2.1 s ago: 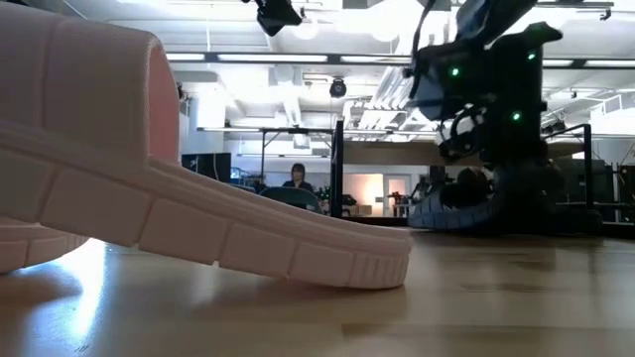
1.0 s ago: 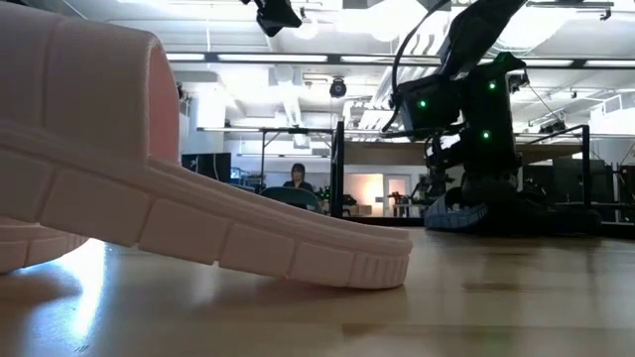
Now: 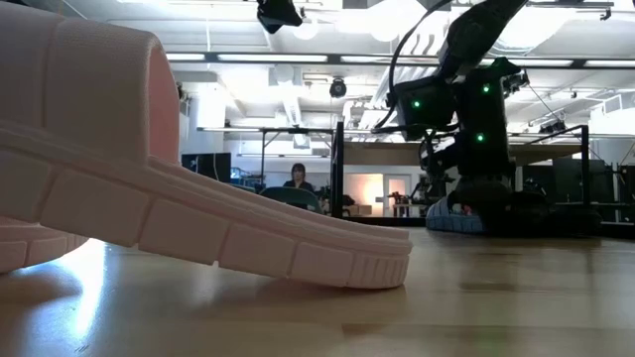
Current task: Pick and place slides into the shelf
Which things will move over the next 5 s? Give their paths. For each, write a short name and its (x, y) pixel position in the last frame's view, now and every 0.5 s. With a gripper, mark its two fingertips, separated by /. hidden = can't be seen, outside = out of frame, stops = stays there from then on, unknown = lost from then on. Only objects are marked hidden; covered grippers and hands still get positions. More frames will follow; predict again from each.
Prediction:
robot's left gripper: (301, 16)/outside (301, 18)/outside (292, 25)/outside (293, 17)/outside (294, 25)/(276, 7) (294, 25)/(276, 7) (294, 25)/(276, 7) (294, 25)/(276, 7) (294, 25)/(276, 6) (292, 20)/outside (170, 22)/outside
robot's right gripper: (494, 230)/(495, 216) (494, 230)/(493, 214) (502, 202)/(499, 197) (552, 176)/(552, 176) (528, 216)/(528, 216) (514, 230)/(514, 230) (501, 226)/(501, 226) (492, 227)/(492, 227) (499, 228)/(499, 228) (491, 214)/(491, 214) (449, 161)/(449, 161)

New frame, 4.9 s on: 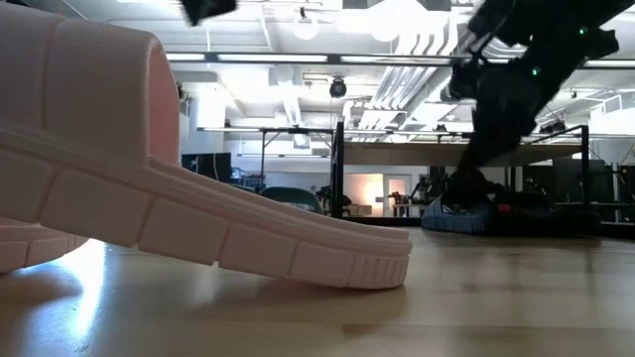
pink slide: (149, 177) (149, 177) (149, 177) (157, 180) (166, 184) (172, 188) (191, 185) (296, 155) (317, 149) stops
robot's left gripper: (197, 16)/outside (57, 27)/outside outside outside outside outside outside outside (122, 123)/(122, 123) (175, 133)/(175, 133) (49, 56)/(47, 55)
robot's right gripper: (457, 173)/(457, 173) (452, 161)/(452, 161) (452, 161)/(452, 161) (455, 160)/(455, 160) (460, 159)/(460, 159) (460, 159)/(460, 159) (460, 159)/(460, 159) (459, 159)/(459, 159) (438, 134)/(438, 134) (483, 44)/(477, 46) (459, 65)/(440, 67)

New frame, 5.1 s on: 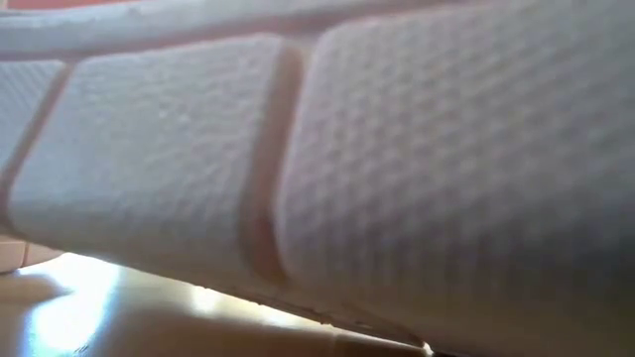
pink slide: (317, 149) (317, 149) (311, 165) (282, 232) (280, 247) (296, 233) (335, 208) (377, 164) (366, 112) (338, 96) (323, 82)
robot's left gripper: (9, 13)/(5, 9) (85, 59)/outside (62, 95)/outside (97, 69)/outside (105, 157)/(51, 7) (157, 122)/(154, 116) (209, 94)/(208, 94) (292, 46)/(292, 46) (304, 38)/(304, 38) (287, 7)/(287, 7) (290, 34)/(290, 34)
robot's right gripper: (459, 66)/(440, 68) (461, 84)/(444, 87) (464, 89)/(447, 91) (465, 91)/(448, 93) (466, 93)/(449, 95) (467, 93)/(449, 96) (460, 93)/(445, 96) (434, 101)/(425, 103) (441, 81)/(435, 71) (472, 107)/(466, 101) (445, 85)/(439, 70)

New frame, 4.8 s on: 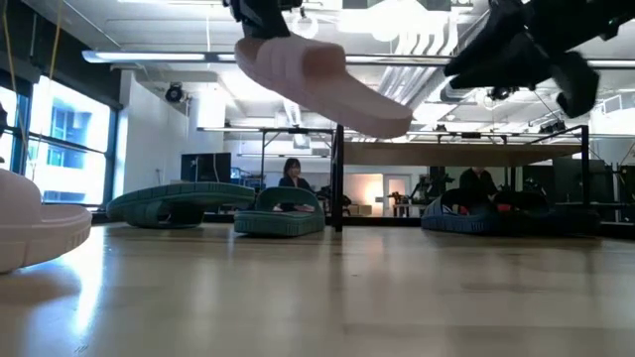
pink slide: (321, 86) (325, 76) (329, 66) (332, 56) (337, 70) (341, 84) (365, 119) (400, 156) (424, 177) (429, 192) (425, 198)
robot's left gripper: (289, 31)/(289, 31) (292, 24)/(292, 24) (299, 10)/(299, 10) (299, 12)/(299, 11) (302, 33)/(301, 26) (312, 45)/(306, 22) (326, 42)/(322, 26) (328, 39)/(323, 22) (334, 23)/(327, 1) outside outside
robot's right gripper: (450, 82)/(445, 73) (435, 91)/(425, 64) (415, 96)/(405, 67) (405, 86)/(404, 80) (407, 84)/(406, 81) (409, 88)/(408, 85) (434, 111)/(433, 108) (484, 149)/(482, 146) (491, 166)/(489, 164) (468, 177)/(468, 175) (449, 180)/(449, 179)

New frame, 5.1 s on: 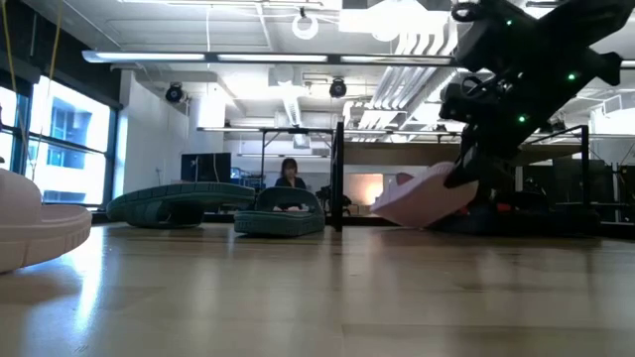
pink slide: (424, 198) (423, 205) (421, 209) (419, 212) stops
robot's right gripper: (449, 182)/(449, 181) (449, 201)/(449, 199) (440, 209)/(439, 205) (437, 212)/(436, 205) (445, 217)/(440, 208) (451, 218)/(447, 210) (448, 227)/(446, 223) (437, 227)/(437, 224) (440, 227)/(440, 227) (448, 226)/(448, 226) (455, 222)/(455, 222)

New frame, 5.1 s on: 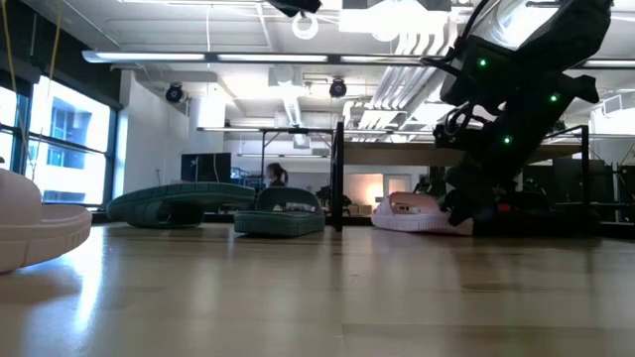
pink slide: (22, 226) (22, 226) (22, 226) (22, 226) (22, 226) (28, 225) (39, 207) (116, 100) (206, 51) (292, 29) (337, 28)
robot's left gripper: outside (266, 45)/(228, 16) (85, 64)/outside outside outside outside outside (178, 70)/(178, 71) (259, 82)/(259, 82) (313, 59)/(313, 59) (345, 49)/(345, 49)
robot's right gripper: (455, 222)/(455, 222) (450, 222)/(454, 219) (442, 218)/(449, 209) (442, 214)/(446, 202) (414, 190)/(416, 179) (402, 177)/(405, 168) (401, 178)/(404, 171) (388, 161)/(388, 156) (377, 102)/(374, 84) (392, 52)/(387, 31) (413, 71)/(414, 46)

